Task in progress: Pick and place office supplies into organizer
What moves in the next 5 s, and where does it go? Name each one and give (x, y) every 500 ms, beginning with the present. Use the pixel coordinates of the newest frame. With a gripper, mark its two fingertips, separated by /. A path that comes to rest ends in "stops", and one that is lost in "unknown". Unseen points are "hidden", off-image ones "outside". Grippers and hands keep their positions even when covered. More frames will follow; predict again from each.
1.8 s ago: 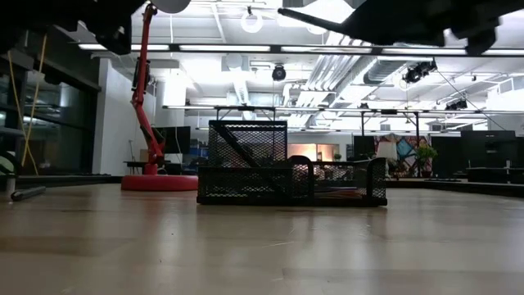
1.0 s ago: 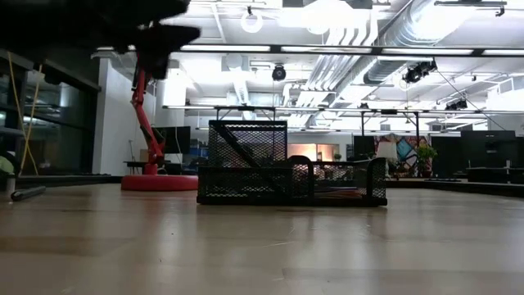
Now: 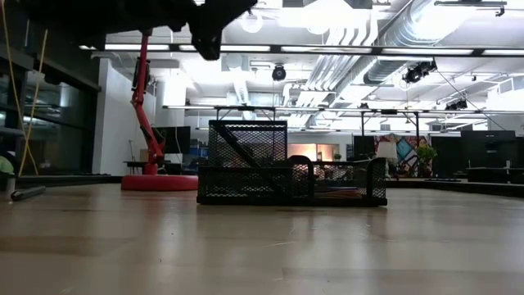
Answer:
black pen: hidden hidden hidden (286, 4) (283, 12) (280, 38) (275, 61) (265, 72) (257, 78) (252, 120) (251, 157)
robot's left gripper: outside outside outside outside outside (262, 10)/(262, 9) (262, 30)/(262, 29) (255, 38)/(256, 38) (245, 43)/(245, 43) (247, 72)/(248, 72) (255, 54)/(258, 42)
robot's right gripper: outside outside outside/(301, 0) (290, 14)/(293, 15) (283, 31)/(292, 32) (292, 28)/(303, 29) (319, 8)/(328, 11) (320, 8)/(329, 11) (317, 11)/(326, 13) (312, 14)/(322, 16) (312, 17)/(321, 19)

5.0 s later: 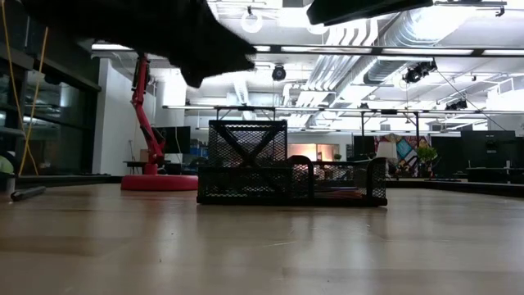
robot's left gripper: (255, 54)/(258, 42) (203, 12)/outside (161, 71)/(145, 58) outside outside outside outside (49, 84)/outside (8, 58)/outside outside outside
robot's right gripper: (312, 17)/(321, 19) (306, 63)/(316, 62) (271, 102)/(279, 96) (204, 118)/(215, 115) outside (417, 27)/(407, 36) (426, 59)/(418, 65) (430, 111)/(421, 111) (432, 122)/(423, 121) (433, 125)/(424, 124) (433, 127)/(425, 126)

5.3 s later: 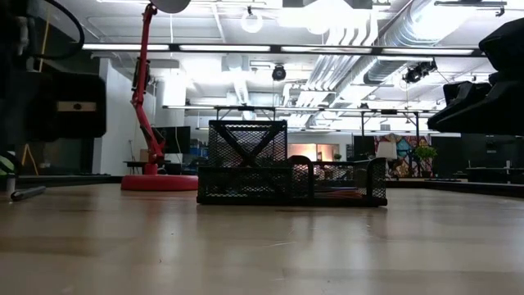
black pen: hidden hidden hidden hidden hidden hidden (109, 92) (177, 76) (236, 72) (267, 61) hidden
robot's left gripper: outside (5, 143)/outside outside outside outside outside (108, 92)/(96, 91) (168, 48)/(159, 44) (268, 53)/(266, 51) (294, 14)/(293, 9) outside
robot's right gripper: (433, 128)/(425, 126) (433, 129)/(425, 127) (434, 130)/(425, 128) (434, 130)/(425, 128) (434, 130)/(425, 128) (434, 130)/(425, 128) (434, 130)/(425, 128) (434, 130)/(425, 128) (434, 130)/(425, 128) (434, 130)/(425, 128) (423, 122)/(417, 121)

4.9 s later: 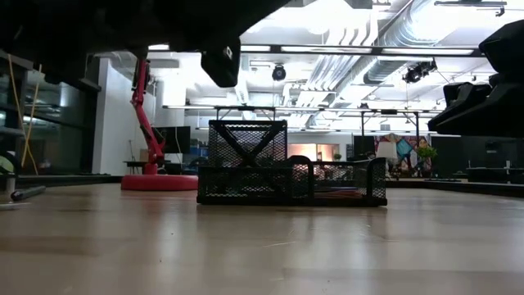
robot's left gripper: outside outside outside outside outside outside outside (273, 110)/(269, 99) (275, 189)/(274, 184) (278, 208)/(278, 212) (272, 220)/(272, 221)
robot's right gripper: (433, 130)/(425, 128) (413, 103)/(409, 107) (441, 46)/(430, 61) outside/(372, 31) outside outside outside (505, 81)/(474, 100) (487, 161)/(462, 164) (483, 159)/(459, 161) (478, 156)/(456, 159)

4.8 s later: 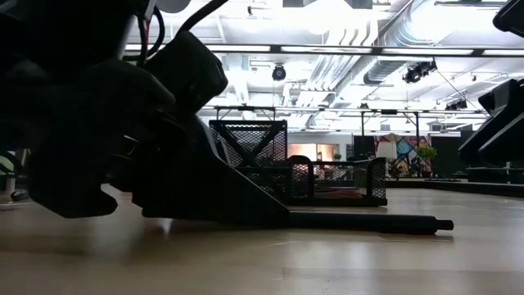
black pen: (331, 221) (321, 216) (339, 204) (335, 212) (333, 216) (335, 215) (331, 213) (327, 208) (330, 203) (335, 203) (340, 204)
robot's left gripper: (274, 216)/(274, 221) (277, 211)/(277, 212) (298, 158)/(300, 155) (300, 159)/(301, 156) (293, 183)/(300, 182) (286, 204)/(293, 208) (287, 214)/(288, 216) (294, 199)/(295, 200) (299, 187)/(300, 187) stops
robot's right gripper: (480, 157)/(458, 160) (476, 155)/(455, 158) (477, 125)/(461, 135) (490, 171)/(470, 175) (489, 161)/(469, 165) (486, 159)/(467, 163) (485, 159)/(467, 163) (471, 146)/(459, 155) (447, 227)/(444, 229) (452, 231)/(445, 232) (448, 248)/(432, 236)

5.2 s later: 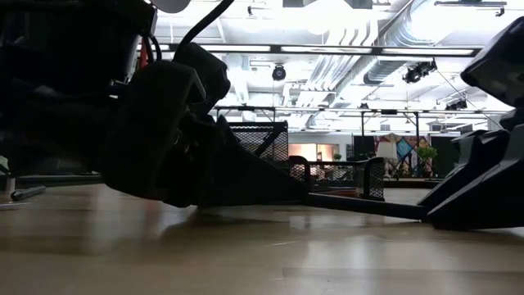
black pen: (342, 204) (349, 197) (353, 155) (310, 92) (295, 60) (298, 84) (295, 109) (275, 101) (264, 124) (258, 150) (258, 150)
robot's left gripper: (301, 187)/(302, 186) (301, 183)/(303, 182) (293, 30)/outside outside (129, 17)/outside (136, 71)/(113, 49) (140, 74)/(119, 55) (141, 77)/(120, 59) (140, 76)/(119, 58) (138, 90)/(118, 75) (120, 96)/(90, 77)
robot's right gripper: (441, 252)/(426, 239) (430, 246)/(429, 245) (436, 186)/(435, 186) (374, 87)/(373, 86) (335, 51)/(335, 50) (334, 65)/(334, 65) (336, 81)/(336, 81) (310, 78)/(310, 78) (311, 91)/(310, 92) (284, 62)/(285, 65) (241, 20)/(244, 32)

